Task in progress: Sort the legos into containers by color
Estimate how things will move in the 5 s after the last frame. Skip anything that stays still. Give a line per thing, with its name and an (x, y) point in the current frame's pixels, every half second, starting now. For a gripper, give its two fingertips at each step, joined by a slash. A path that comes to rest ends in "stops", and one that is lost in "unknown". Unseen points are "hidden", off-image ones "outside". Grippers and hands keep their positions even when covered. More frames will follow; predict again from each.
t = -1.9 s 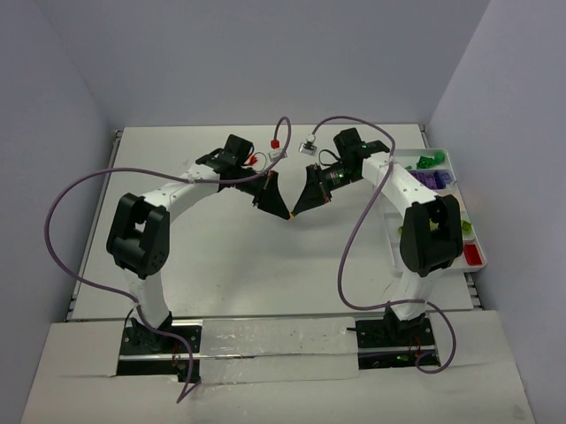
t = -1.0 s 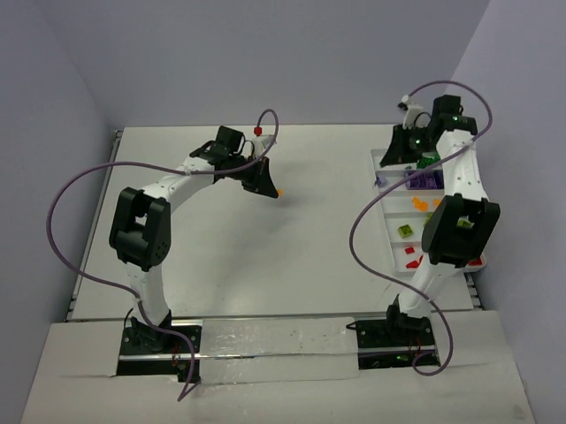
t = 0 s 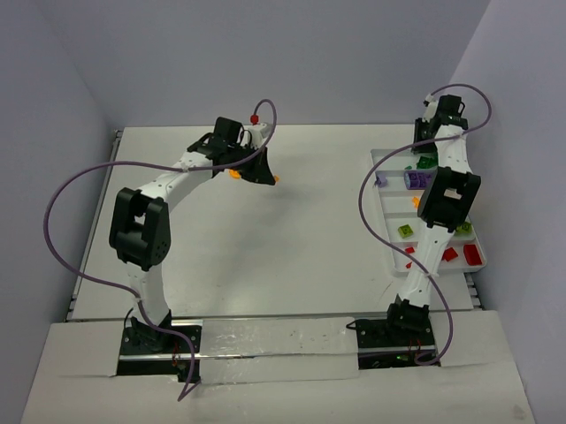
small green lego brick: (415, 154) (413, 157) (408, 157) (404, 162) (404, 162) hidden hidden hidden (404, 162) stops
curved orange lego piece: (273, 179) (273, 178) (273, 177) (272, 177) (278, 179) (278, 187) (280, 194) (282, 199) (284, 204) (285, 206) (283, 209)
robot's left gripper: (274, 182)/(274, 182) (274, 180)/(274, 180) (273, 180)/(273, 180) (273, 180)/(273, 180) (278, 183)/(278, 183) (280, 192)/(280, 192) (281, 199)/(281, 199) (285, 208)/(285, 208) (284, 208)/(284, 208) stops
robot's right gripper: (411, 151)/(418, 152) (401, 156)/(415, 157) (396, 151)/(415, 148) (390, 162)/(412, 157) (370, 130)/(389, 126) (300, 177)/(307, 170) (289, 201)/(289, 183) (290, 213)/(286, 196) (289, 213)/(285, 199) (288, 213)/(284, 202) (287, 209)/(286, 205)

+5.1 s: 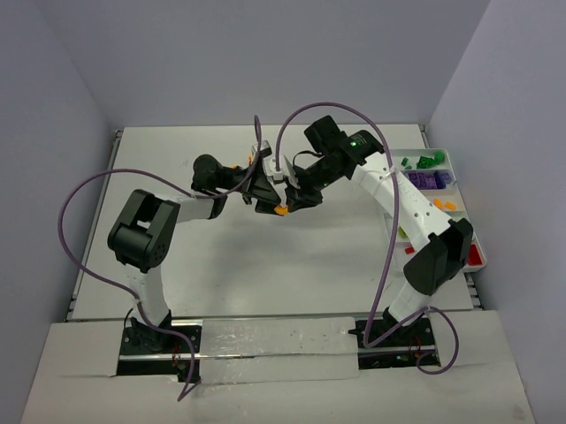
curved orange lego piece: (282, 209) (337, 206) (395, 202) (405, 206) stops
orange arch lego piece: (235, 173) (235, 173) (235, 173) (235, 173) (235, 173) (235, 173) (235, 173) hidden hidden (239, 179) (254, 187)
green lego piece: hidden (243, 171) hidden (243, 171) (243, 171) (243, 171) (243, 171) (243, 171) (243, 171) (246, 176) (262, 184)
robot's left gripper: (284, 212)/(281, 200) (263, 164)/(272, 160) (231, 163)/(256, 167) (219, 160)/(243, 162) (217, 166)/(239, 169) (224, 163)/(237, 166) (241, 153)/(250, 166) (239, 168)/(245, 179) (238, 169)/(242, 178) (242, 175)/(246, 182) (263, 181)/(266, 187)
robot's right gripper: (288, 210)/(287, 206) (336, 208)/(337, 204) (397, 204)/(399, 202) (402, 204)/(411, 199) (392, 192)/(409, 184) (361, 173)/(381, 164) (359, 177)/(378, 168) (358, 182)/(377, 173) (358, 183)/(377, 174) (357, 183)/(374, 174) (321, 192)/(333, 189)

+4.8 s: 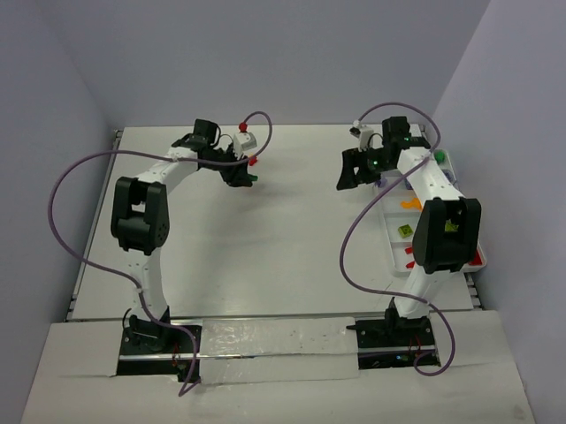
orange arch lego piece: (245, 181) (272, 199) (273, 201) (273, 201) (274, 202) (275, 202) (275, 202) (278, 206) stops
green lego piece: (253, 178) (279, 195) stops
robot's left gripper: (249, 178)/(253, 184) (276, 196)/(278, 201) (278, 198)/(279, 203) (278, 199)/(280, 204) (280, 198)/(281, 203) (281, 198)/(282, 203) (281, 199)/(282, 203) (270, 188)/(277, 200) (266, 191)/(270, 207) (272, 195)/(276, 210) (277, 200)/(279, 206)
robot's right gripper: (337, 188)/(351, 183) (295, 191)/(305, 185) (284, 193)/(293, 186) (282, 199)/(291, 192) (282, 202)/(288, 196) stops

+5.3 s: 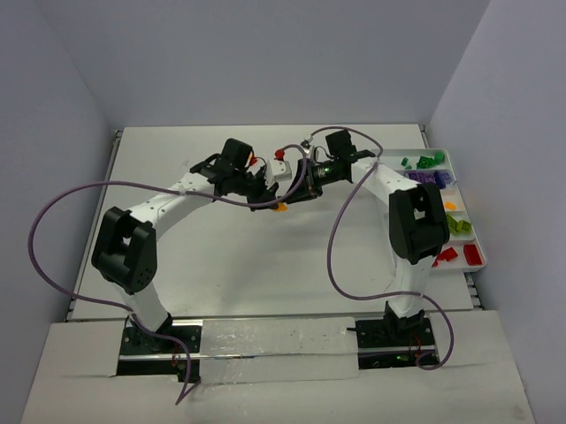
orange arch lego piece: (279, 207) (283, 219) (281, 211) (278, 198) (278, 198) (281, 197) (284, 204) (286, 204) (286, 205) (304, 203) (384, 192)
green lego piece: (283, 201) (299, 188) (377, 151) (394, 160) (394, 158) (389, 163) hidden hidden hidden hidden hidden
robot's left gripper: (278, 205)/(279, 206) (284, 216)/(284, 217) (281, 210)/(281, 210) (277, 196)/(277, 196) (277, 196)/(277, 196) (278, 194)/(278, 194) (281, 200)/(281, 200) (284, 199)/(284, 199) (285, 200)/(285, 200) (280, 191)/(287, 195) (250, 170)/(271, 176)
robot's right gripper: (283, 200)/(285, 201) (290, 194)/(292, 195) (376, 153)/(380, 154) (393, 161)/(397, 162) (393, 154)/(403, 157) (371, 158)/(383, 161) (295, 180)/(298, 175) (288, 193)/(290, 189) (288, 202)/(289, 199) (295, 204)/(295, 204) (391, 193)/(392, 193)

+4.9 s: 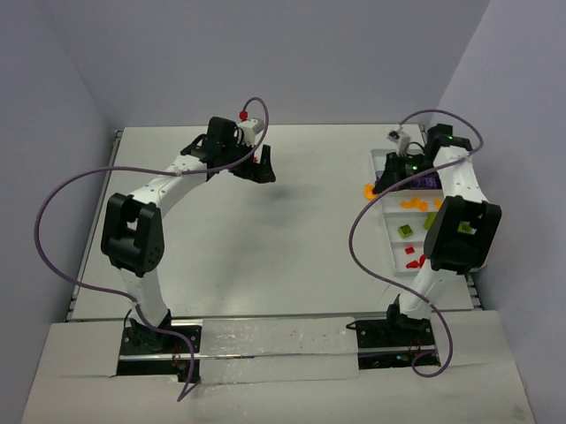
orange arch lego piece: (371, 192) (439, 192) (452, 190) hidden (442, 199) hidden hidden hidden hidden hidden hidden
small red lego piece: (253, 161) hidden hidden hidden (253, 161) (253, 161) (253, 161) (253, 161) (253, 161) (255, 161) (254, 174)
robot's left gripper: (255, 172)/(275, 178) (244, 162)/(267, 168) (243, 159)/(265, 165) (241, 162)/(263, 167) (231, 162)/(254, 165) (232, 159)/(247, 160) (240, 156)/(252, 157) (246, 161)/(257, 162) (250, 161)/(257, 162) (253, 162)/(255, 162) (252, 178)/(254, 179)
robot's right gripper: (373, 192)/(374, 191) (438, 191)/(440, 191) (456, 187)/(457, 187) (451, 195)/(453, 195) (439, 197)/(454, 195) (400, 175)/(422, 171) (389, 172)/(411, 170) (388, 171)/(410, 170) (388, 171)/(410, 169) (388, 169)/(410, 167) (376, 166)/(396, 166)

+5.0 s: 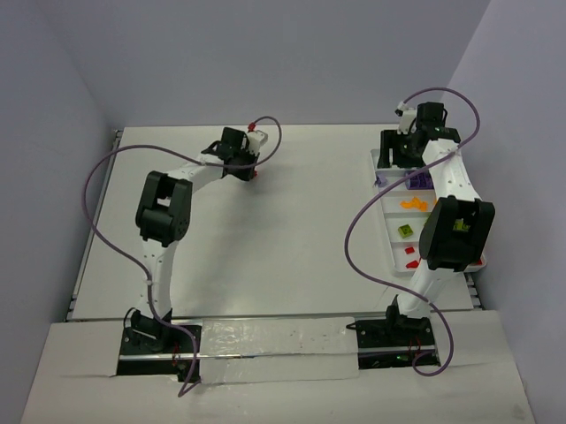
small red lego piece: (254, 174) hidden hidden hidden hidden hidden hidden hidden hidden (298, 184) (295, 183)
tiny orange lego piece: hidden hidden hidden hidden hidden hidden (310, 195) (340, 194) (386, 193) (415, 194) (414, 198)
robot's left gripper: (252, 175)/(254, 176) (284, 196)/(284, 198) (297, 216)/(296, 218) (297, 219)/(297, 221) (299, 219)/(299, 221) (301, 220)/(300, 223) (302, 223)/(302, 225) (307, 230)/(307, 232) (307, 194)/(308, 196) (291, 180)/(292, 182) (291, 180)/(292, 181)
robot's right gripper: (378, 166)/(398, 166) (339, 178)/(351, 181) (310, 203)/(317, 203) (304, 212)/(309, 212) (303, 214)/(306, 214) (303, 216)/(304, 215) (303, 206)/(305, 206) (349, 183)/(351, 183) (417, 186)/(421, 186) (411, 193)/(415, 193) (399, 196)/(413, 196)

